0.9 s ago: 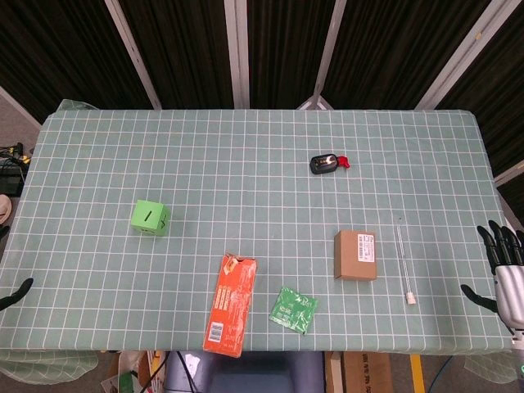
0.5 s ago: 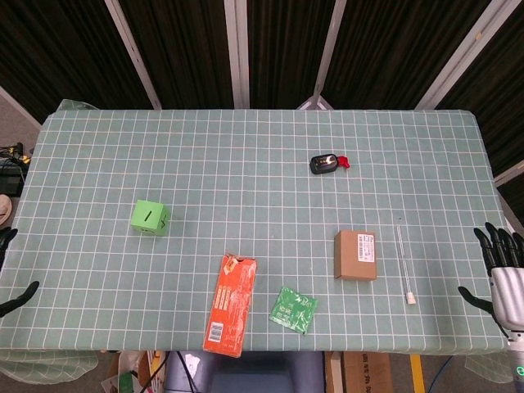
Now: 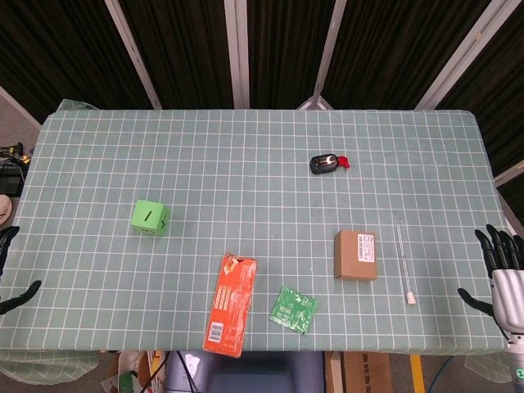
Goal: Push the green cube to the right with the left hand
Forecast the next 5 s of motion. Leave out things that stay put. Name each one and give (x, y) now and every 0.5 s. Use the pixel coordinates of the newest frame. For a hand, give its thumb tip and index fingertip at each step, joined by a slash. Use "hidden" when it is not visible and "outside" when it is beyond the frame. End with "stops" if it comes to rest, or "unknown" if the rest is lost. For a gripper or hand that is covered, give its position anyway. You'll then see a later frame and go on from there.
green cube: (151, 218) (151, 218) (151, 218) (151, 218) (151, 218) (155, 218) (162, 220) (168, 221) (174, 221) stops
left robot hand: (39, 282)/(18, 228) (33, 252)/(18, 205) (61, 234)/(64, 201) (93, 230)/(105, 207) (115, 237)/(126, 217) (126, 241)/(135, 220) (135, 248)/(147, 228) (151, 254)/(164, 234) (166, 259)/(181, 238) (179, 255)/(193, 234) (189, 252)/(205, 231)
right robot hand: (459, 290)/(477, 231) (459, 291)/(476, 232) (453, 294)/(466, 235) (450, 295)/(461, 236) (451, 295)/(462, 236) (452, 295)/(465, 235) (456, 293)/(471, 234) (458, 293)/(476, 234) stops

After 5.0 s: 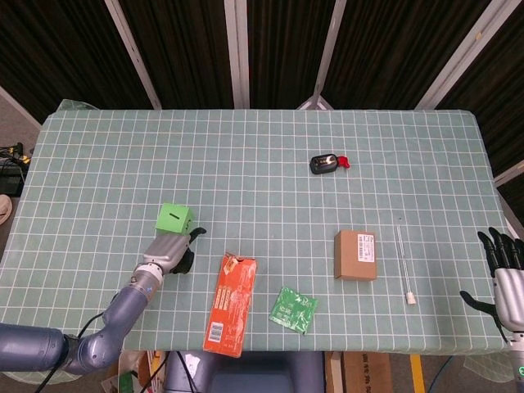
green cube: (174, 221) (174, 221) (174, 221) (174, 221) (174, 221) (174, 221) (183, 222) (193, 221) (201, 220) stops
left robot hand: (190, 251)/(206, 231) (176, 231)/(193, 208) (153, 220)/(170, 197) (131, 226)/(148, 203) (132, 237)/(149, 215) (138, 244)/(154, 222) (150, 250)/(167, 229) (166, 254)/(184, 233) (181, 255)/(200, 233) (192, 254)/(210, 232) (181, 273)/(199, 244)

